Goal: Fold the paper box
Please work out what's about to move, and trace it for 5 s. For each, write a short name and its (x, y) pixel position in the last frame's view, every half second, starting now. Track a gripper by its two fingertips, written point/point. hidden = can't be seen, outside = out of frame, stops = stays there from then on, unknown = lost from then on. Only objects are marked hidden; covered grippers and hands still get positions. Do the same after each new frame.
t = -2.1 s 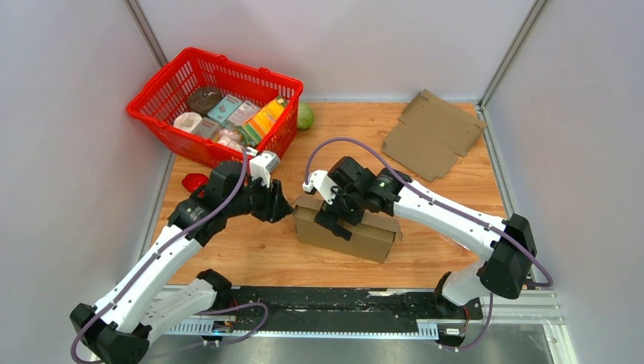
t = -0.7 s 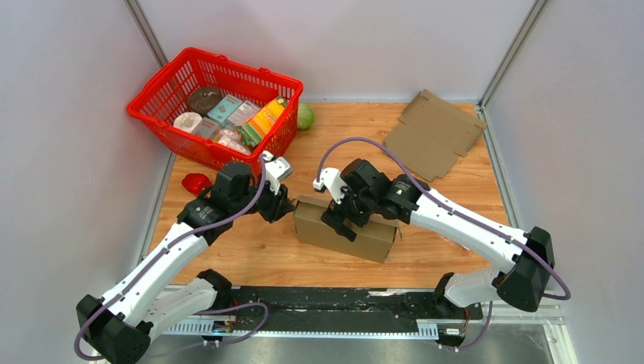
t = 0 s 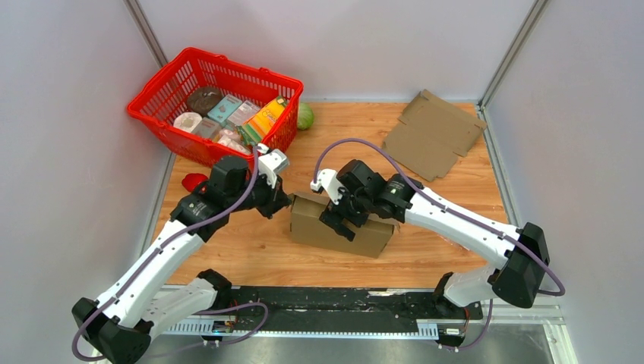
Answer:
robot's right gripper: (339, 231)/(352, 204) (338, 230)/(353, 202) (330, 222)/(351, 199) (328, 215)/(351, 194) (327, 215)/(350, 195) (326, 213)/(350, 193) (326, 212)/(350, 192) (372, 214)/(403, 205) (395, 227)/(410, 224) (398, 225)/(398, 225) (394, 227)/(394, 227)

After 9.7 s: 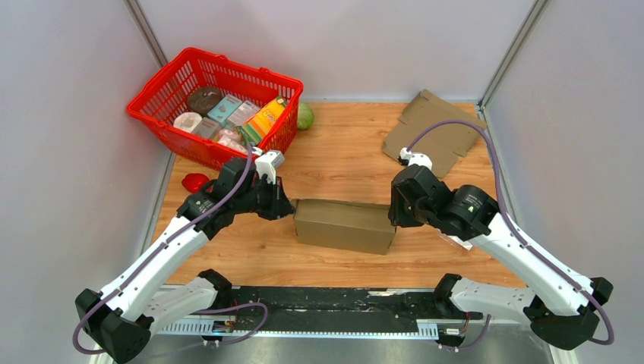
robot's left gripper: (295, 210)/(295, 210) (295, 210)/(295, 210) (296, 210)/(296, 210) (295, 210)/(295, 210) (294, 210)/(294, 210) (294, 210)/(294, 210) (293, 211)/(293, 211) (292, 211)/(292, 211) (290, 212)/(290, 212) (286, 215)/(294, 217) (286, 201)/(293, 202)
robot's right gripper: (390, 215)/(398, 214) (394, 220)/(398, 220) (399, 220)/(399, 220) (397, 220)/(397, 220) (390, 217)/(391, 217) (394, 215)/(394, 215) (388, 212)/(397, 211) (386, 206)/(396, 204) (380, 209)/(406, 206) (379, 206)/(409, 211) (381, 196)/(405, 204)

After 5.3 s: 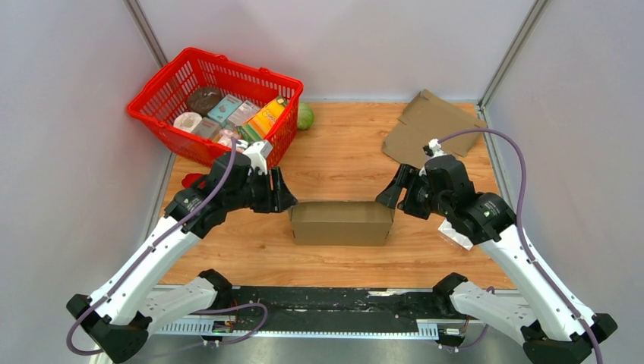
folded brown cardboard box: (341, 223) (343, 223) (343, 222) (344, 222) (345, 221) (344, 222) (343, 221) (338, 242) (334, 264) (335, 256) (341, 199)
robot's left gripper: (283, 201)/(297, 201) (294, 198)/(298, 198) (294, 209)/(295, 209) (290, 204)/(299, 205) (295, 213)/(299, 213) (295, 213)/(298, 213) (294, 213)/(296, 213) (271, 237)/(284, 235) (258, 243)/(273, 243) (288, 253)/(302, 250) (302, 175)/(321, 174)
robot's right gripper: (379, 198)/(398, 204) (382, 198)/(395, 202) (383, 207)/(394, 210) (383, 206)/(398, 208) (388, 210)/(393, 210) (386, 215)/(393, 216) (390, 217)/(390, 217) (378, 248)/(385, 257) (375, 248)/(386, 263) (362, 261)/(379, 269) (359, 184)/(380, 194)

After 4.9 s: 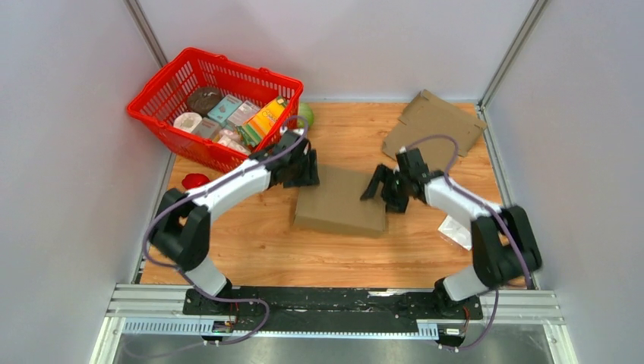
folded brown cardboard box: (341, 201) (339, 183) (337, 167) (336, 154) stops
flat cardboard box blank: (433, 135) (433, 135) (433, 135) (433, 135) (433, 135) (433, 135) (431, 134) (442, 118) (404, 125) (343, 172) (336, 214)
robot's left gripper: (303, 185)/(319, 183) (284, 147)/(307, 151) (252, 184)/(272, 189) (230, 223)/(250, 229) (243, 221)/(262, 227) (259, 215)/(276, 223) (268, 214)/(284, 221) (262, 214)/(277, 220) (247, 192)/(268, 199) (249, 181)/(267, 182) (258, 191)/(269, 187)
robot's right gripper: (361, 197)/(380, 208) (356, 185)/(384, 183) (329, 207)/(349, 186) (324, 180)/(342, 160) (384, 122)/(414, 124) (455, 145)/(471, 163) (469, 139)/(476, 147) (490, 106)/(490, 106) (424, 73)/(424, 73) (356, 142)/(356, 142) (365, 179)/(365, 179)

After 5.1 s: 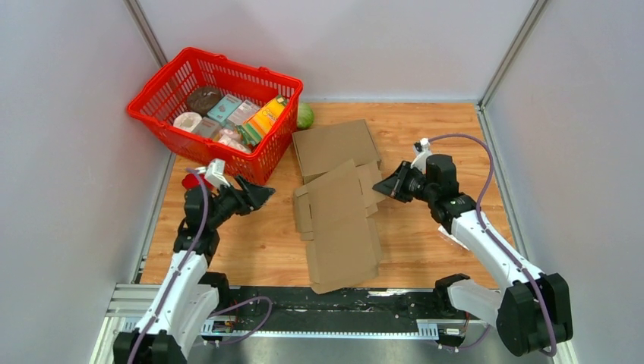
flat cardboard box blank: (339, 224) (341, 228) (341, 229) (334, 236) (327, 241) (324, 246) (320, 247) (316, 246) (312, 244) stops
robot's left gripper: (262, 194)/(274, 189) (286, 212)/(297, 207) (294, 215)/(300, 213) (291, 201)/(291, 201) (287, 200)/(287, 200) (289, 206)/(289, 206) (272, 195)/(279, 198) (295, 161)/(295, 161) (314, 170)/(314, 170) (308, 199)/(308, 199) (254, 198)/(257, 198)
robot's right gripper: (374, 186)/(374, 186) (377, 191)/(378, 191) (378, 191)/(378, 191) (376, 171)/(400, 174) (331, 175)/(338, 162) (324, 201)/(329, 189) (320, 197)/(320, 197) (325, 198)/(325, 198) (323, 196)/(323, 196) stops

